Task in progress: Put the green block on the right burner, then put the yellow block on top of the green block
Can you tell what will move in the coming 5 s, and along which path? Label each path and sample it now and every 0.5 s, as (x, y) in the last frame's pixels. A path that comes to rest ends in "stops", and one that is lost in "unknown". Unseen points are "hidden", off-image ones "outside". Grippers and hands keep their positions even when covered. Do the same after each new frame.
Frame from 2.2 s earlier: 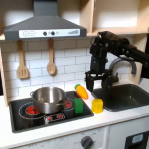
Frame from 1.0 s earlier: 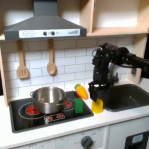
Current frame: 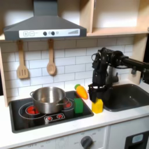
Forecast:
yellow block: (97, 106) (97, 106) (97, 107) (98, 107) (99, 108) stops
gripper: (99, 99) (97, 101) (97, 104) (99, 106) (102, 109) (102, 109) (99, 106) (98, 107) (101, 109) stops

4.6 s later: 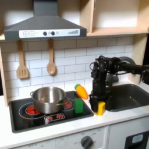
yellow block: (99, 108) (99, 108) (100, 108) (96, 103) (92, 97) (87, 96) (82, 97) (83, 96) (81, 92) (76, 92) (74, 98)
green block: (78, 106) (78, 106) (78, 106) (78, 106) (78, 106) (78, 106) (73, 106) stops
gripper: (101, 109) (101, 109) (100, 109) (99, 106) (93, 96) (86, 96) (82, 97) (84, 96) (83, 90) (75, 92) (74, 97)

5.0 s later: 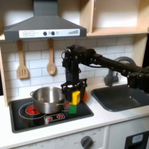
gripper: (74, 97) (75, 99) (74, 98) (73, 97) (73, 98) (75, 98) (73, 94) (69, 90) (70, 90) (73, 88) (73, 83)

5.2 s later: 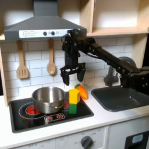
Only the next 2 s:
gripper: (72, 81) (78, 84) (92, 85) (96, 92) (102, 101)

